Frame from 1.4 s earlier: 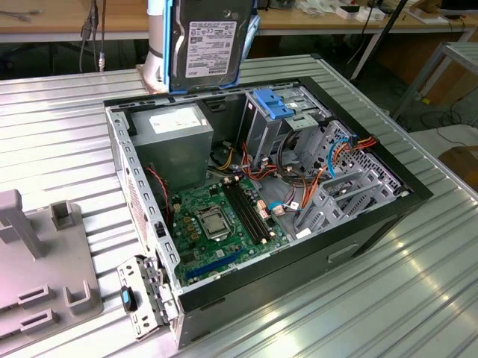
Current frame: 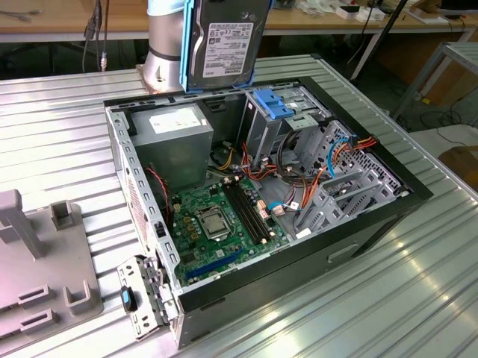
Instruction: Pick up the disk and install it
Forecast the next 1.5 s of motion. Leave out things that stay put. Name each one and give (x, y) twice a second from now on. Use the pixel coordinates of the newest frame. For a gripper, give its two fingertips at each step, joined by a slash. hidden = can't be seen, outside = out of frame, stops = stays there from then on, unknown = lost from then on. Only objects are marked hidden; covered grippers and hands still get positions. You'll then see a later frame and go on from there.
hard disk in blue caddy: (225, 34) (230, 39) (236, 43) (241, 48)
gripper: outside/(217, 1) outside/(222, 7) (217, 1)/(228, 12) (222, 6)/(234, 18)

